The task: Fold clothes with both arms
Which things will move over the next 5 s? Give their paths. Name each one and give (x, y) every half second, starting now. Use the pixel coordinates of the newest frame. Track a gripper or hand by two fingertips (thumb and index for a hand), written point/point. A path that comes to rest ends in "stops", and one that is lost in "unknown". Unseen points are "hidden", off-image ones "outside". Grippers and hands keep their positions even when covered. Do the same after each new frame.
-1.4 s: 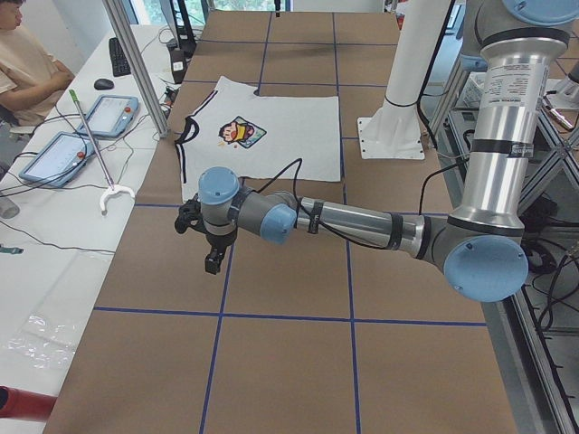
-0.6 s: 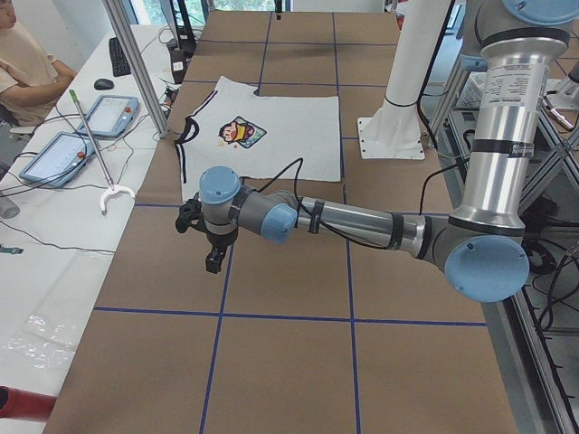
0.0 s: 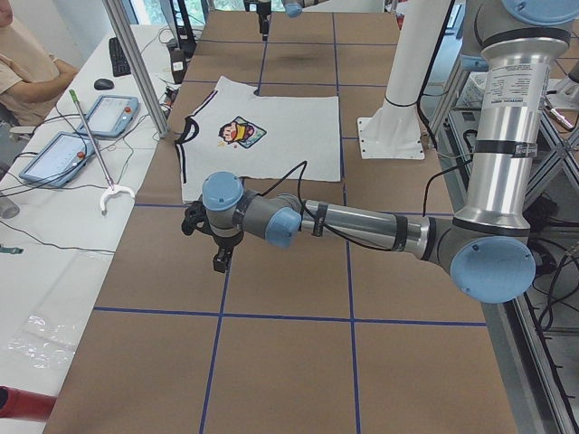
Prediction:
robot's left gripper: (226, 267)/(237, 239) (227, 264)/(239, 236) (226, 263)/(239, 235) (227, 262)/(239, 235) (227, 262)/(239, 235) (227, 262)/(239, 235) (226, 260)/(239, 232) (227, 257)/(239, 230) (227, 257)/(239, 230) (223, 237)/(236, 212) (217, 208)/(227, 186)
robot's right gripper: (264, 44)/(262, 37) (236, 69)/(238, 61) (225, 79)/(229, 71) (224, 82)/(228, 75) (223, 82)/(225, 78) (221, 83)/(221, 82) (222, 94)/(222, 94) (212, 101)/(212, 101) (211, 104)/(211, 104) (212, 98)/(215, 89) (227, 94)/(232, 86)

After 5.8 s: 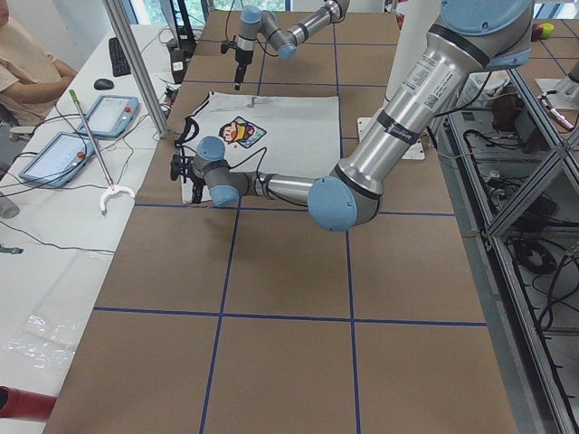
robot's left gripper: (195, 200)/(197, 179) (192, 199)/(194, 182) (190, 203)/(192, 189) (190, 195)/(190, 194) (188, 165)/(188, 165) (210, 140)/(210, 140) (205, 149)/(205, 149) (195, 144)/(195, 144) (200, 137)/(200, 125) (213, 138)/(213, 123) (245, 131)/(245, 115)
robot's right gripper: (238, 91)/(241, 84) (239, 92)/(243, 85) (241, 94)/(244, 87) (242, 95)/(245, 88) (242, 96)/(245, 89) (243, 96)/(246, 89) (243, 97)/(246, 89) (243, 97)/(246, 89) (244, 97)/(247, 89) (261, 93)/(265, 86) (301, 98)/(307, 91)

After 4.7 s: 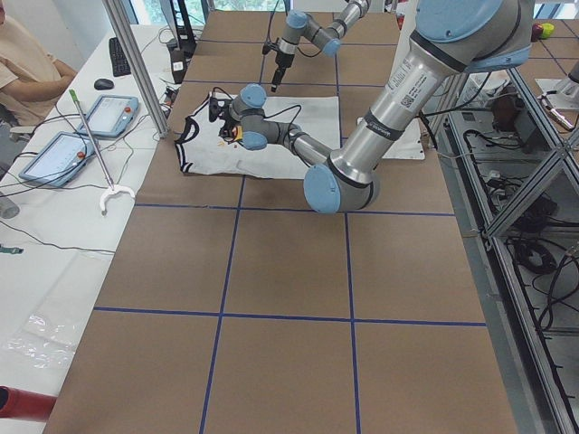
robot's left gripper: (222, 135)/(222, 120) (251, 131)/(251, 114) (253, 132)/(254, 110) (254, 130)/(255, 108) (254, 131)/(255, 109) (255, 132)/(256, 109) (275, 138)/(274, 116) (310, 169)/(306, 149) (330, 179)/(322, 163) (339, 184)/(331, 170) (342, 184)/(336, 173)
robot's right gripper: (274, 93)/(279, 87) (309, 99)/(317, 92) (322, 100)/(333, 95) (331, 103)/(342, 98) (333, 103)/(340, 100) (337, 99)/(337, 99) (336, 96)/(336, 96) (334, 95)/(335, 95) stops

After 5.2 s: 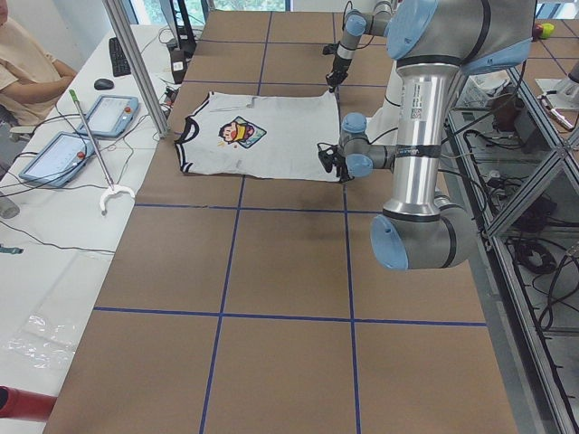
white printed T-shirt: (263, 137) (263, 135) (264, 135) (265, 136) (266, 136) (255, 137) (248, 137) stops
hand on the right: outside outside outside outside (51, 52)/(60, 56) (27, 37)/(32, 32) (15, 30)/(18, 20) stops
robot's left gripper: (341, 183)/(338, 176) (340, 176)/(340, 176) (350, 147)/(350, 147) (363, 136)/(363, 136) (328, 124)/(328, 124) (271, 139)/(271, 138) (238, 153)/(238, 152) (223, 160)/(223, 160) (217, 166)/(217, 166) (217, 169)/(216, 162) (217, 166)/(216, 155)
robot's right gripper: (331, 94)/(332, 94) (331, 93)/(331, 93) (339, 90)/(339, 90) (349, 83)/(349, 83) (324, 72)/(324, 72) (277, 75)/(277, 75) (244, 84)/(245, 84) (235, 91)/(235, 91) (230, 91)/(231, 91) (227, 91)/(229, 91) (233, 87)/(238, 86)

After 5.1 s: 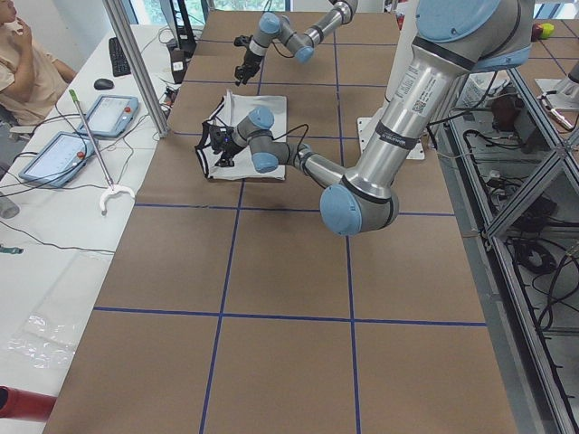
white printed T-shirt: (244, 137) (244, 137) (244, 137) (244, 137) (252, 134) (264, 129) (293, 124) (318, 121) stops
hand on the right: (15, 29)/(18, 19) (15, 29)/(18, 19) (30, 37)/(33, 28) (76, 64)/(84, 57) (97, 75)/(108, 71) (102, 77)/(114, 77) stops
hand on the left: outside outside outside outside outside outside outside outside outside (71, 65)/(76, 61) (102, 47)/(110, 44)
robot's left gripper: (217, 165)/(216, 154) (217, 163)/(216, 152) (217, 162)/(216, 151) (218, 164)/(216, 152) (218, 163)/(216, 152) (228, 152)/(226, 140) (253, 142)/(249, 124) (287, 145)/(282, 123) (309, 163)/(300, 143) (314, 166)/(304, 150) (311, 166)/(304, 154)
robot's right gripper: (240, 87)/(245, 86) (272, 92)/(279, 91) (279, 100)/(287, 98) (281, 101)/(287, 99) (285, 100)/(285, 100) (308, 93)/(308, 93) (353, 91)/(354, 91) (371, 91)/(374, 89) (328, 84)/(339, 81) (300, 83)/(312, 80) (297, 84)/(309, 81)

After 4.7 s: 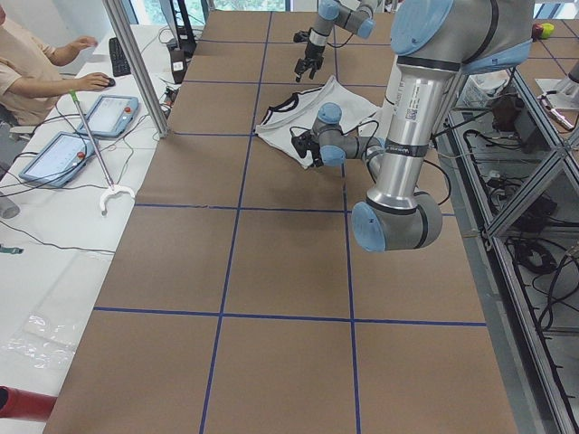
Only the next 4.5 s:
white printed T-shirt: (318, 121) (318, 121) (307, 125) (294, 129) (278, 135) (274, 138) stops
hand on the right: (99, 77)/(109, 77) (99, 77)/(110, 78) (99, 77)/(110, 78) (99, 77)/(110, 78) (74, 68)/(83, 72) outside outside outside outside outside
hand on the left: (90, 46)/(97, 42) (108, 48)/(116, 45) (90, 61)/(98, 59) (66, 76)/(74, 74) outside outside outside outside outside outside
robot's left gripper: (313, 166)/(304, 151) (309, 164)/(303, 155) (295, 160)/(295, 159) (251, 158)/(251, 158) (214, 147)/(214, 147) (212, 143)/(210, 137) (215, 142)/(211, 131) stops
robot's right gripper: (298, 83)/(310, 80) (296, 84)/(309, 81) (296, 85)/(309, 81) (296, 85)/(308, 82) (293, 87)/(306, 84) (296, 95)/(307, 91) (314, 110)/(314, 98) (318, 119)/(313, 106) (321, 124)/(316, 110) (322, 114)/(317, 100)

